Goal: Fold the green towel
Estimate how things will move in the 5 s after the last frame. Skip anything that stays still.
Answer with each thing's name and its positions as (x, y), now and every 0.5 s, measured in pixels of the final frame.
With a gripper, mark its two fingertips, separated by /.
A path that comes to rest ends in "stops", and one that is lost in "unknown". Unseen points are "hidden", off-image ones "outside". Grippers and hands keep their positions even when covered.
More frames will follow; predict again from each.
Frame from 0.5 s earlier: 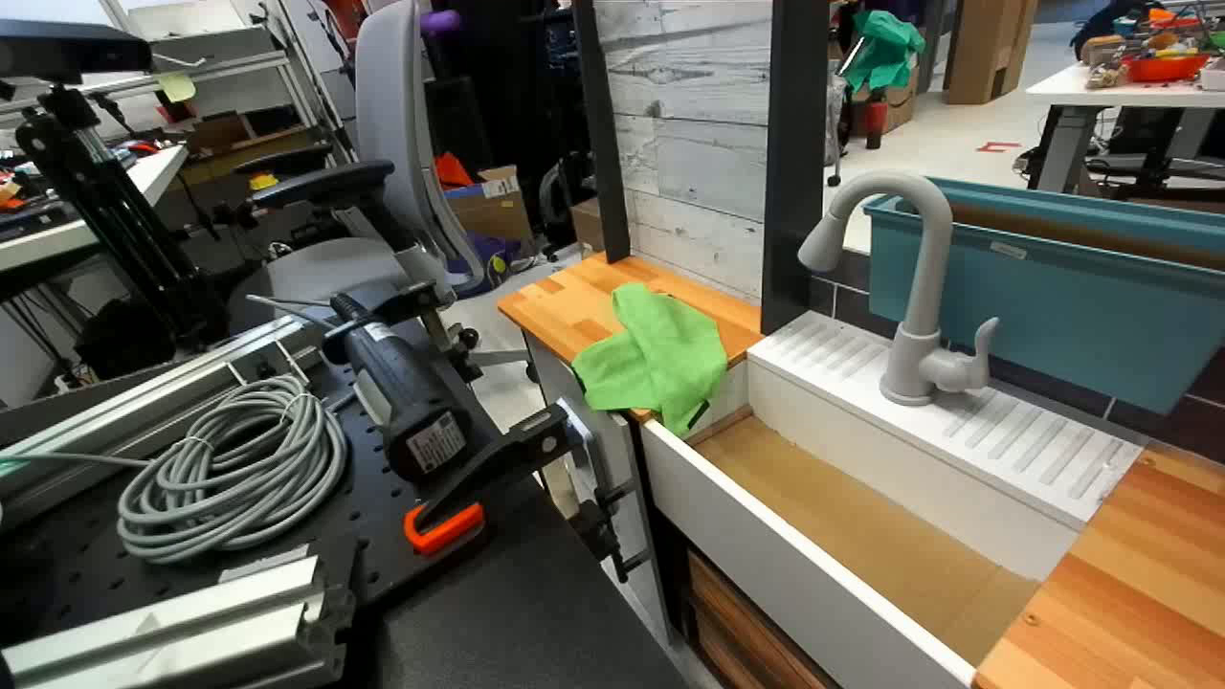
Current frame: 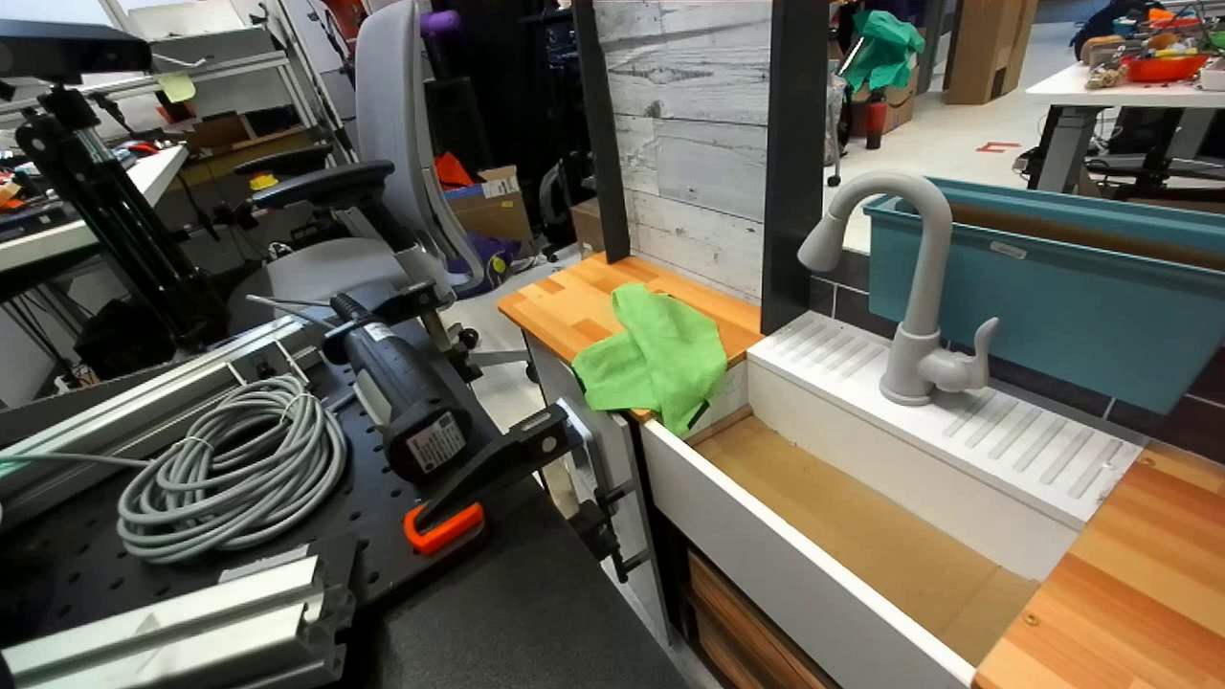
gripper: outside outside outside outside/(450, 3) outside outside outside/(473, 13) (562, 66)/(548, 77) (607, 161)/(587, 153) (616, 164)/(597, 157) (636, 215)/(614, 204)

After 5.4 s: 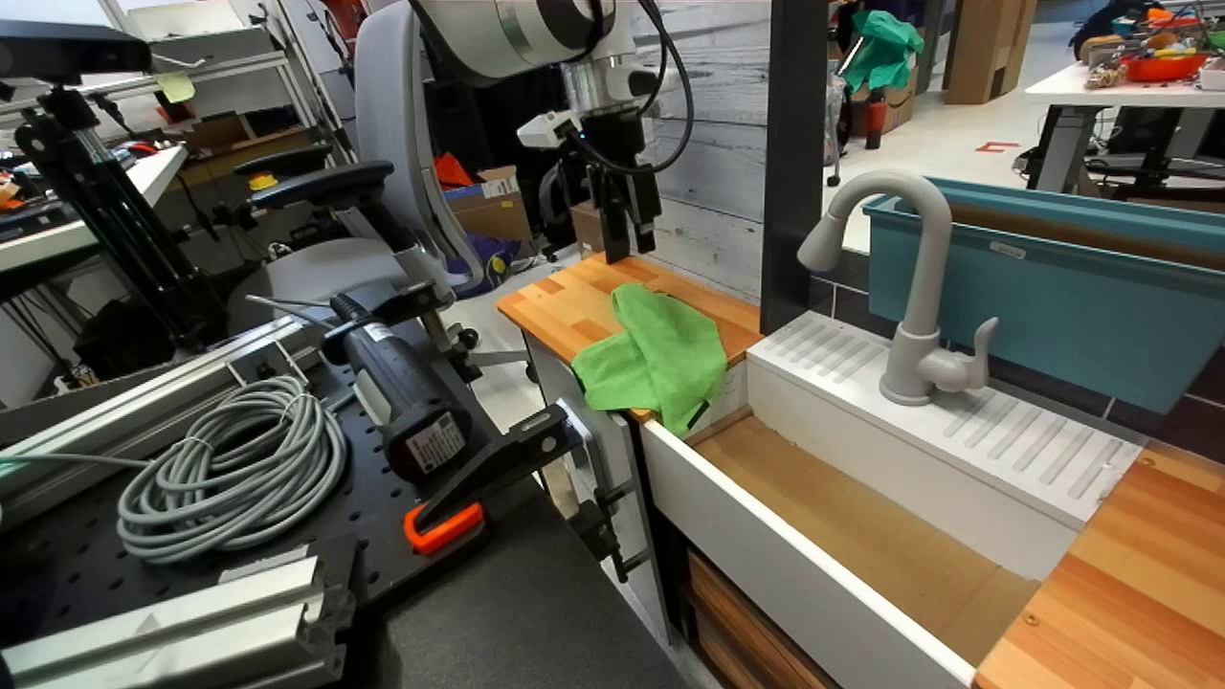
green towel: (655, 356) (655, 356) (655, 356) (650, 346) (632, 333) (607, 319) (584, 313) (584, 307) (599, 331) (617, 360) (620, 366)
gripper: (647, 250)/(620, 239) (642, 281)/(613, 269) (643, 298)/(617, 285) (635, 298)/(625, 293) (623, 293)/(621, 293) (573, 285)/(572, 284) (544, 265)/(542, 265) (562, 240)/(561, 239) (602, 286)/(601, 286) (640, 333)/(639, 332) (666, 373)/(649, 366)

